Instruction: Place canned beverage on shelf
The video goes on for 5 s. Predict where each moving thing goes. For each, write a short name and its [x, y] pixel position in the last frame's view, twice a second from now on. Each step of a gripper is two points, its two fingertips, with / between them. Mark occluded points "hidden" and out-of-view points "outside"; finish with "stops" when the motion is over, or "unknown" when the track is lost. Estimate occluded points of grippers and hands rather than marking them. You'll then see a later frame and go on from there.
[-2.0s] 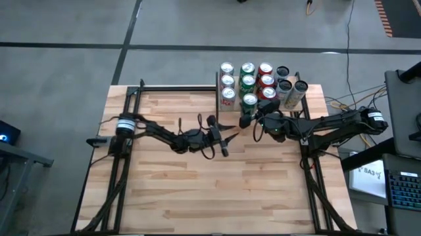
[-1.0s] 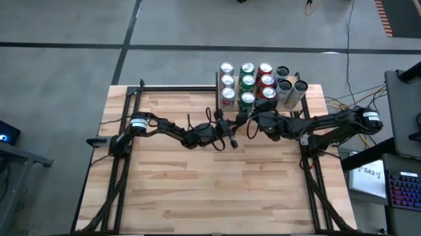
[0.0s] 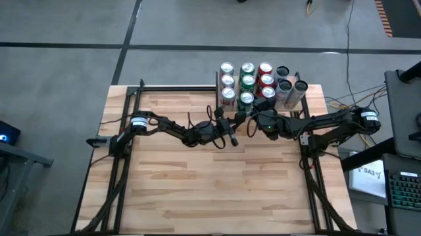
robot's left gripper: [244, 118]/[244, 118] [244, 118]/[244, 118] [245, 116]/[245, 116] [245, 116]/[245, 116] [246, 109]/[246, 109] [247, 110]/[247, 111] [240, 114]/[240, 114] [225, 122]/[225, 122] [203, 112]/[203, 112] [193, 109]/[193, 109] [195, 109]/[195, 109]
robot's right gripper: [237, 99]/[250, 93] [238, 98]/[250, 92] [238, 97]/[251, 91] [240, 95]/[252, 89] [239, 97]/[251, 90] [239, 98]/[251, 90] [241, 99]/[249, 92] [250, 90]/[250, 90] [242, 92]/[242, 92] [240, 98]/[240, 98] [246, 96]/[246, 96]

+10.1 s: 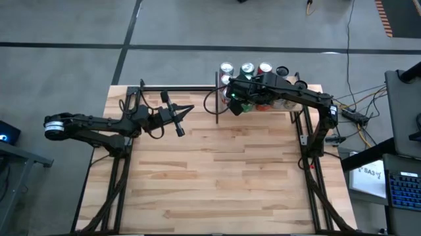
robot's right gripper: [244, 94]/[245, 94] [245, 94]/[245, 94] [244, 95]/[244, 95] [244, 93]/[244, 92] [245, 102]/[246, 102] [247, 98]/[247, 98] [247, 99]/[247, 99] [247, 98]/[248, 98] [248, 98]/[248, 97] [252, 93]/[252, 93] [253, 92]/[253, 92]

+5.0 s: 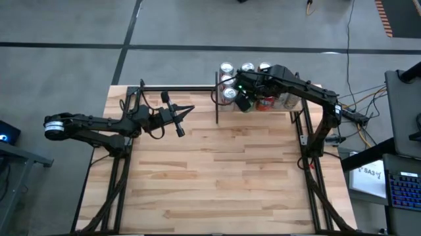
robot's left gripper: [195, 106]/[195, 106] [195, 106]/[195, 106] [195, 106]/[195, 106] [195, 106]/[195, 106] [195, 106]/[195, 106] [195, 106]/[195, 106] [195, 105]/[195, 105] [195, 104]/[195, 104] [196, 106]/[196, 106] [202, 112]/[202, 112] [205, 115]/[205, 115]
robot's right gripper: [253, 92]/[253, 92] [254, 91]/[254, 91] [249, 91]/[249, 91] [251, 92]/[252, 92] [250, 92]/[250, 92] [249, 90]/[250, 90] [255, 92]/[255, 92] [267, 91]/[267, 90] [264, 91]/[264, 91] [260, 97]/[260, 97] [260, 110]/[260, 110]

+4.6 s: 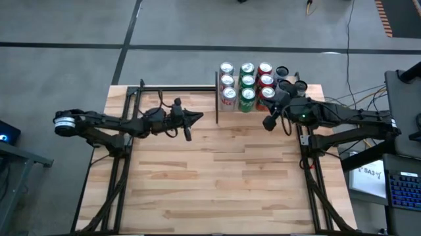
robot's left gripper: [203, 114]/[203, 114] [204, 114]/[204, 114] [196, 113]/[196, 113] [191, 113]/[191, 113] [183, 109]/[183, 109] [176, 110]/[176, 110] [170, 112]/[170, 112] [169, 115]/[169, 115] stops
robot's right gripper: [261, 99]/[261, 99] [260, 112]/[260, 112] [267, 115]/[267, 115] [277, 115]/[277, 115] [289, 114]/[289, 114] [288, 116]/[288, 116] [284, 120]/[284, 120] [276, 124]/[276, 124] [271, 127]/[271, 127] [267, 131]/[267, 131] [264, 135]/[264, 135]

